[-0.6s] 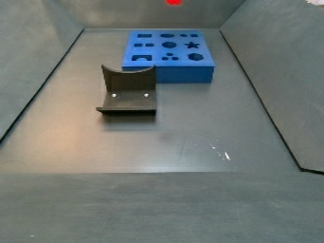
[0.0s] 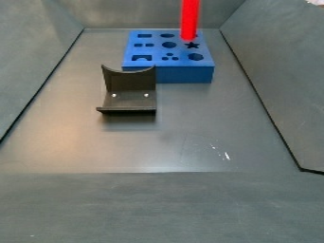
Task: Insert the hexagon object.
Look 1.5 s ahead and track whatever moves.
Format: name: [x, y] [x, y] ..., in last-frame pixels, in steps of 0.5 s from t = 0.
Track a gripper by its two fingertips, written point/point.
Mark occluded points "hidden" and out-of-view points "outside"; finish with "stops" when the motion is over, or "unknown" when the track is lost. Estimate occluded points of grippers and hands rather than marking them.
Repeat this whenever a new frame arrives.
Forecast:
red hexagonal peg: [190, 12] [204, 25] [201, 28] [194, 35]
robot gripper: outside [194, 6]/[217, 7] [191, 9]/[214, 11] [184, 21]/[204, 24]

